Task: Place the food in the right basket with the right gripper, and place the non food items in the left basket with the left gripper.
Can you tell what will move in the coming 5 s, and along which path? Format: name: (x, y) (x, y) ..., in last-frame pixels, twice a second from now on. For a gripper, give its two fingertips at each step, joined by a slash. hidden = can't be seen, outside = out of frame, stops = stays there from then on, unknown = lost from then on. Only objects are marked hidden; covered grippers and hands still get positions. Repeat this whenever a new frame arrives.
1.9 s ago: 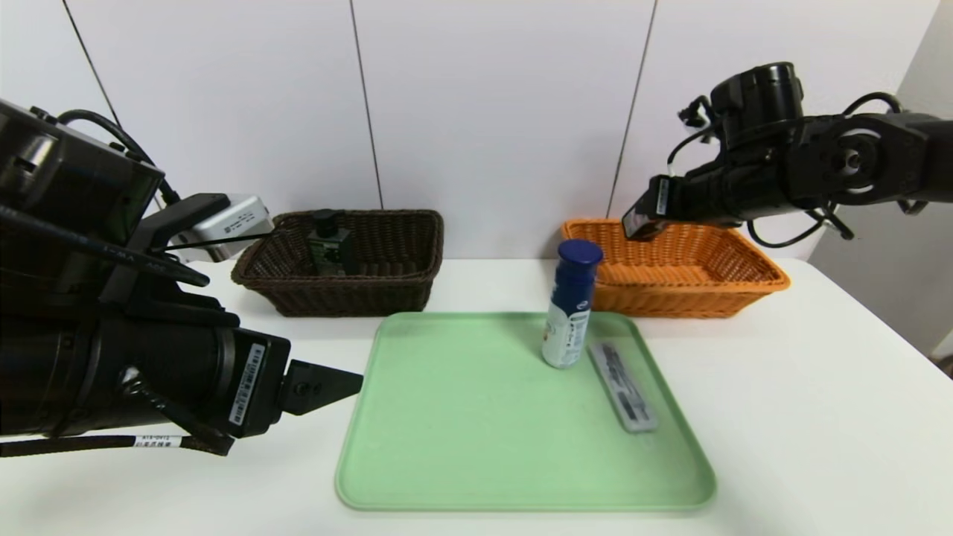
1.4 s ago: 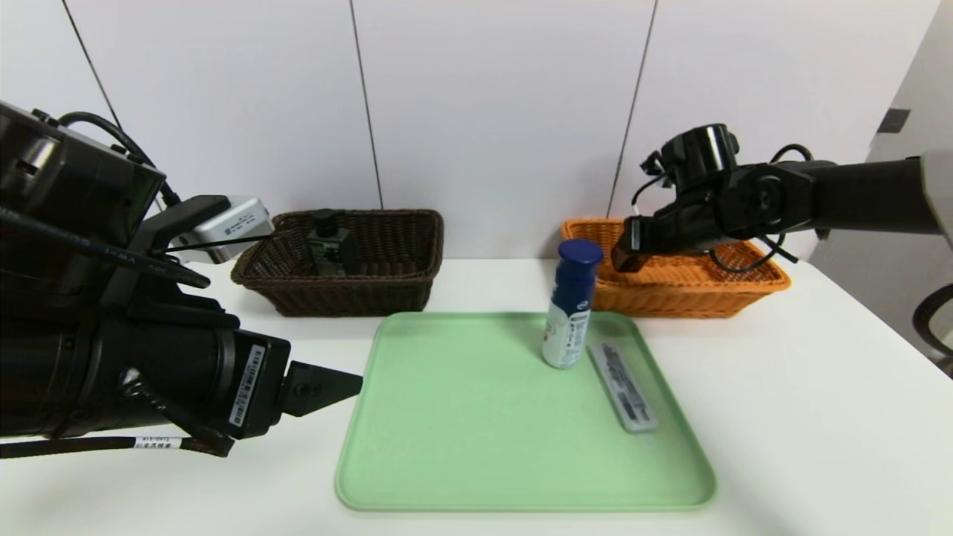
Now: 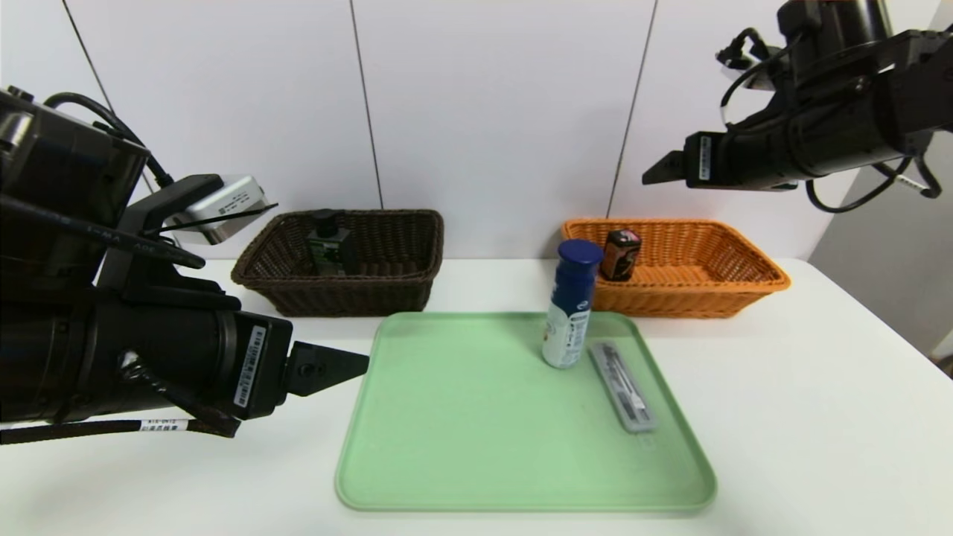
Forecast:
blue and white bottle: (570, 304) (570, 304) (570, 304) (570, 304) (570, 304) (570, 304) (570, 304) (572, 287) (575, 265) (577, 243) (645, 181)
robot's left gripper: (275, 339)/(362, 359) (276, 342)/(363, 363) (275, 344)/(362, 365) (278, 344)/(364, 365) (286, 349)/(372, 372) (293, 355)/(378, 377) (297, 359)/(381, 382) (299, 361)/(383, 383) (300, 359)/(384, 382) (299, 354)/(383, 377) (302, 346)/(386, 367)
robot's right gripper: (653, 182)/(722, 183) (671, 236)/(746, 233) (660, 299)/(725, 284) (621, 332)/(681, 298) (578, 321)/(638, 288) (548, 314)/(605, 284) (533, 313)/(589, 285) (541, 302)/(575, 286) (545, 294)/(570, 283) (555, 238)/(581, 229) (631, 154)/(661, 149)

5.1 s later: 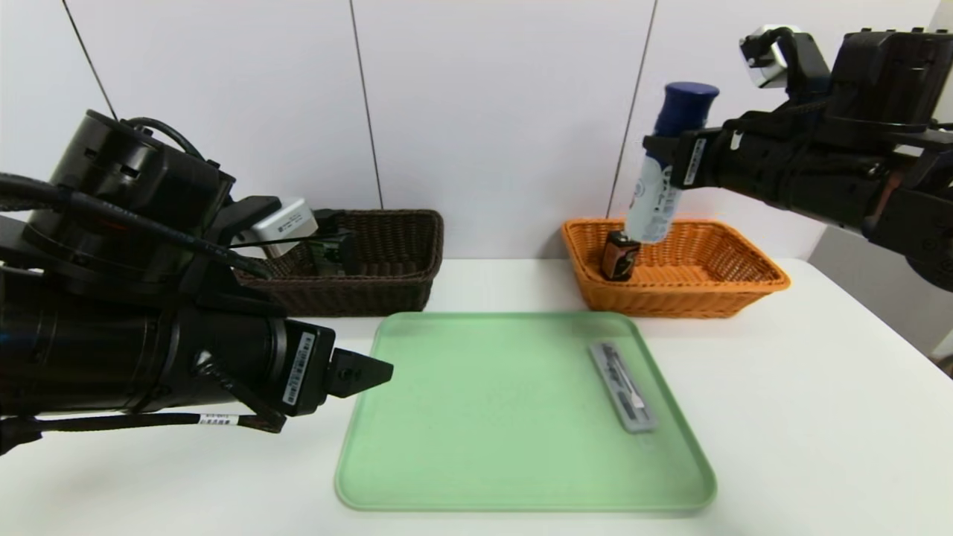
blue and white bottle: (667, 162) (707, 166) (699, 191) (685, 211) (679, 223) (680, 230) stops
robot's left gripper: (302, 346)/(386, 367) (303, 345)/(387, 367) (312, 340)/(394, 360) (320, 336)/(402, 355) (324, 335)/(405, 354) (324, 332)/(406, 351) (321, 328)/(403, 345) (317, 318)/(399, 332) (341, 270)/(424, 279) (434, 239)/(514, 256) (537, 266)/(623, 291)
robot's right gripper: (656, 142)/(686, 138) (705, 140)/(736, 138) (693, 170)/(721, 168) (677, 192)/(702, 191) (674, 203)/(699, 202) (665, 207)/(708, 204) (669, 208)/(723, 204) (711, 174)/(777, 171) (775, 173)/(855, 171) (840, 208)/(928, 210) (855, 210)/(942, 214)

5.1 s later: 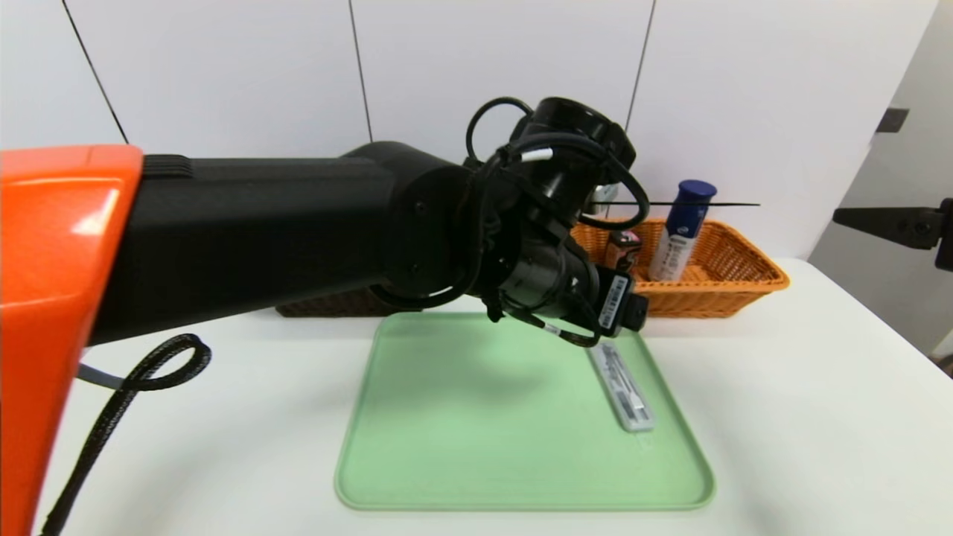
flat clear plastic case: (622, 386) (622, 386) (622, 386) (622, 386) (622, 386) hidden hidden hidden (593, 380) (492, 300) (396, 230)
robot's left gripper: (550, 282)/(636, 311) (558, 335)/(639, 359) (574, 346)/(655, 366) (584, 354)/(665, 379) (578, 360)/(655, 389) (575, 361)/(649, 391) (579, 363)/(642, 390) (597, 370)/(621, 380) (594, 359)/(618, 368) (523, 292)/(547, 303) (389, 208)/(408, 219)
robot's right gripper: (852, 218)/(939, 223) (851, 245)/(938, 250) (854, 265)/(941, 269) (854, 286)/(941, 290) (857, 286)/(943, 294) (855, 292)/(941, 299) (857, 291)/(943, 299) (858, 289)/(945, 296) (859, 286)/(945, 294) (861, 284)/(947, 292) (867, 279)/(952, 286)

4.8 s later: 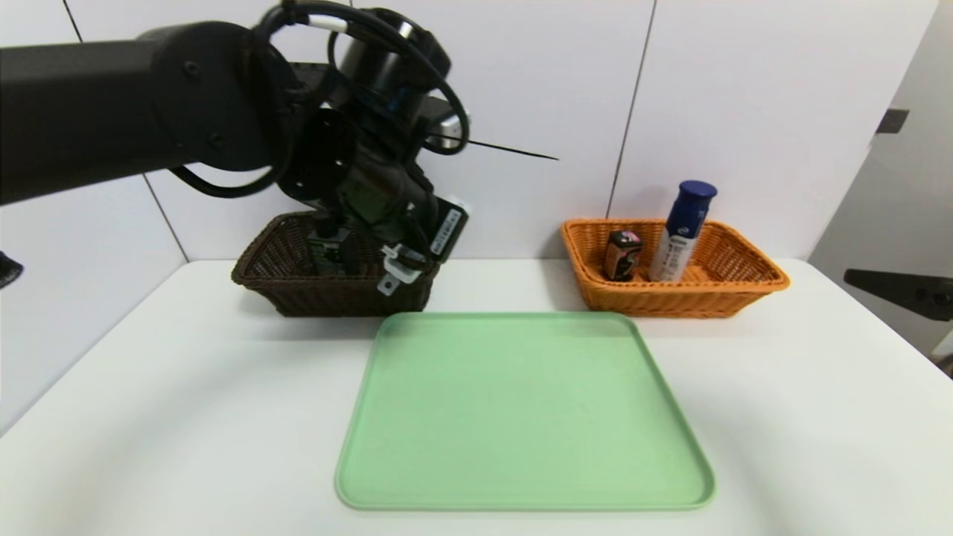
flat clear plastic case: (421, 246) (362, 210) (375, 221) (386, 238) (388, 250) (388, 259) (387, 269) stops
robot's left gripper: (430, 230)/(452, 241) (366, 195)/(380, 207) (381, 200)/(392, 213) (393, 228)/(404, 239) (392, 230)/(407, 244) (379, 206)/(411, 229) (324, 170)/(383, 177) (199, 225)/(286, 230) (24, 340)/(135, 341) outside/(76, 487) outside
robot's right gripper: (865, 281)/(951, 289) (870, 275)/outside (871, 271)/outside (869, 278)/outside (868, 281)/outside (869, 281)/outside (887, 264)/outside (936, 261)/outside outside outside outside

